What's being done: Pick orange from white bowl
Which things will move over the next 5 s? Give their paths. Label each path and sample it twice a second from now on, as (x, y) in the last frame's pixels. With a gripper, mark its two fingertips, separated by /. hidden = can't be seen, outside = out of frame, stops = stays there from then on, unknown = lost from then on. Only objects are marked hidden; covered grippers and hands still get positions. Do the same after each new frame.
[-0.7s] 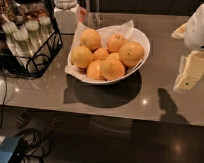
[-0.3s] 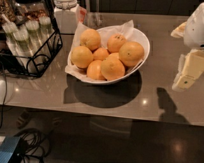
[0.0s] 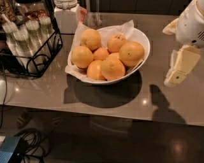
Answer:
robot gripper: (167, 84)/(164, 31) (154, 76)/(149, 27) (146, 73)/(141, 27) (139, 72)/(136, 28) (130, 68)/(127, 27) (130, 70)/(127, 33) (135, 76)/(133, 42) (134, 76)/(134, 45) (134, 76)/(133, 46) (133, 76)/(133, 46) (132, 74)/(131, 46)

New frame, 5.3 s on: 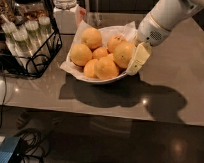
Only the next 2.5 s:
large orange: (126, 55) (122, 51) (119, 44) (120, 38) (138, 44) (153, 51)
robot gripper: (129, 73)/(128, 45) (123, 66)/(123, 41) (118, 59)/(119, 36) (119, 53)/(120, 30) (134, 61)/(136, 36) (145, 70)/(149, 43)

